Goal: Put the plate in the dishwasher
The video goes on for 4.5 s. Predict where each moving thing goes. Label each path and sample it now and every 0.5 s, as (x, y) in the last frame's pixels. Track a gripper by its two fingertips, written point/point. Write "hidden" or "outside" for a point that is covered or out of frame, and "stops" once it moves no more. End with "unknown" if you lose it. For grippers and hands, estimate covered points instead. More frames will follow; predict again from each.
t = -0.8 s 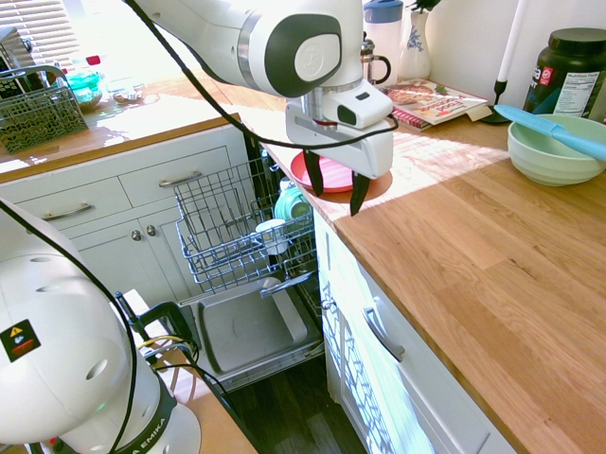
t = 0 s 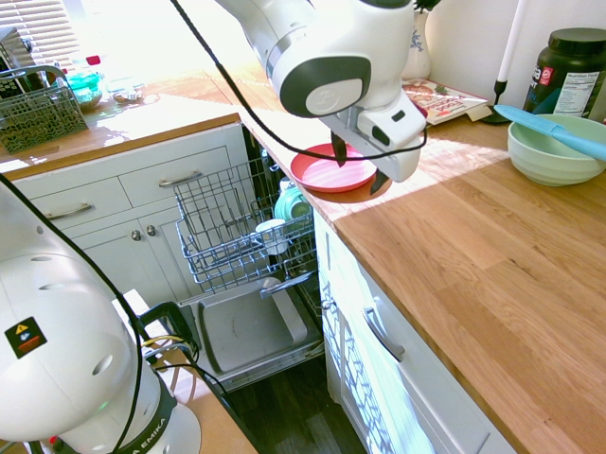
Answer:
red plastic plate: (333, 167) (333, 167) (331, 166) (328, 165) (319, 163) (322, 160) (311, 102) (242, 128) (228, 172) (229, 199)
robot gripper: (341, 166)/(371, 195) (339, 165)/(370, 190) (341, 166)/(365, 187) (343, 169)/(359, 184) (345, 173)/(351, 179) (355, 162)/(359, 168) (342, 84)/(347, 88) (257, 100)/(262, 101) (230, 144)/(235, 142) (227, 171)/(233, 169)

